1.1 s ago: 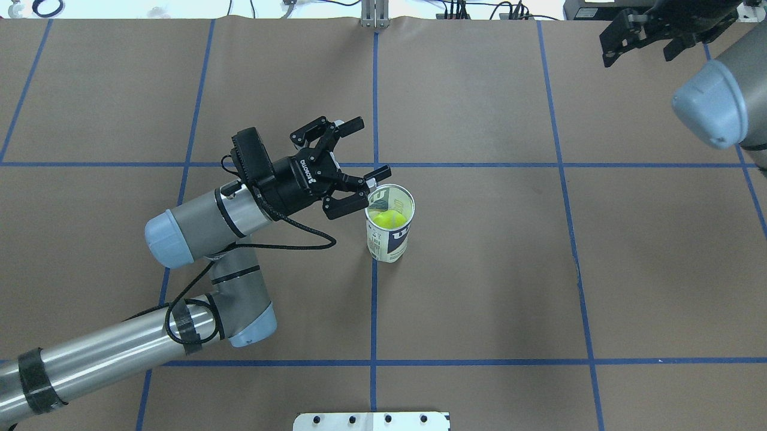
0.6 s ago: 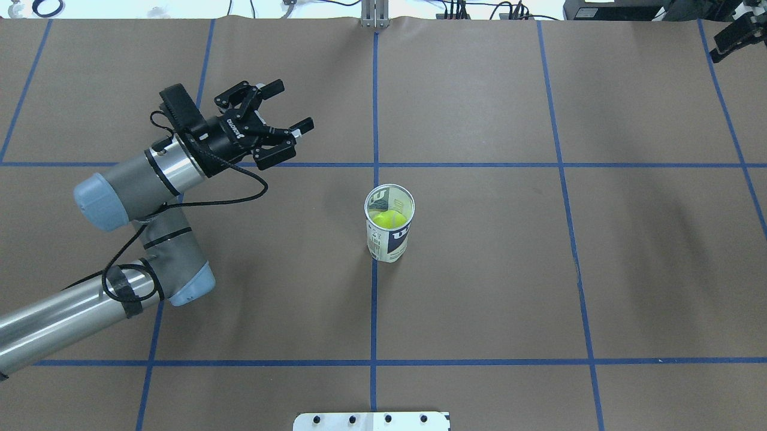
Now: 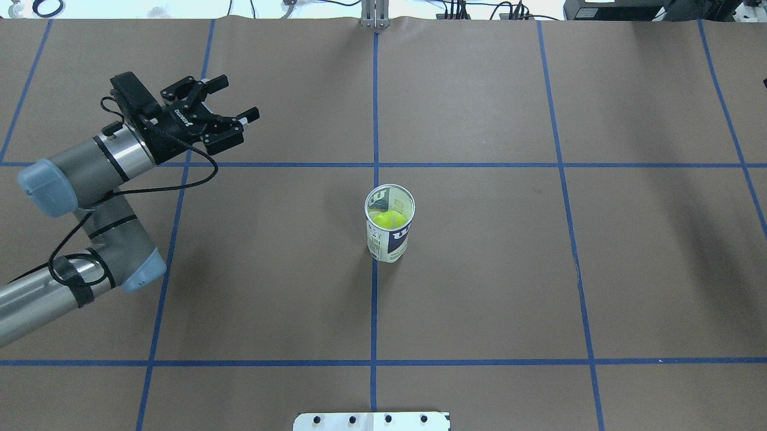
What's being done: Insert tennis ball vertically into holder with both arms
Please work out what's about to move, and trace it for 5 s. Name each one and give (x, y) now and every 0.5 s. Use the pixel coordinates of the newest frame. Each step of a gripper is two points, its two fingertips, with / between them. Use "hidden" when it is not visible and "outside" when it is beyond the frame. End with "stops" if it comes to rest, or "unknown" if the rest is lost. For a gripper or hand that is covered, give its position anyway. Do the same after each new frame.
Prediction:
robot's left gripper: (199, 74)/(229, 103) (92, 29)/(123, 52) (6, 15)/(42, 41) outside outside outside outside outside outside outside outside

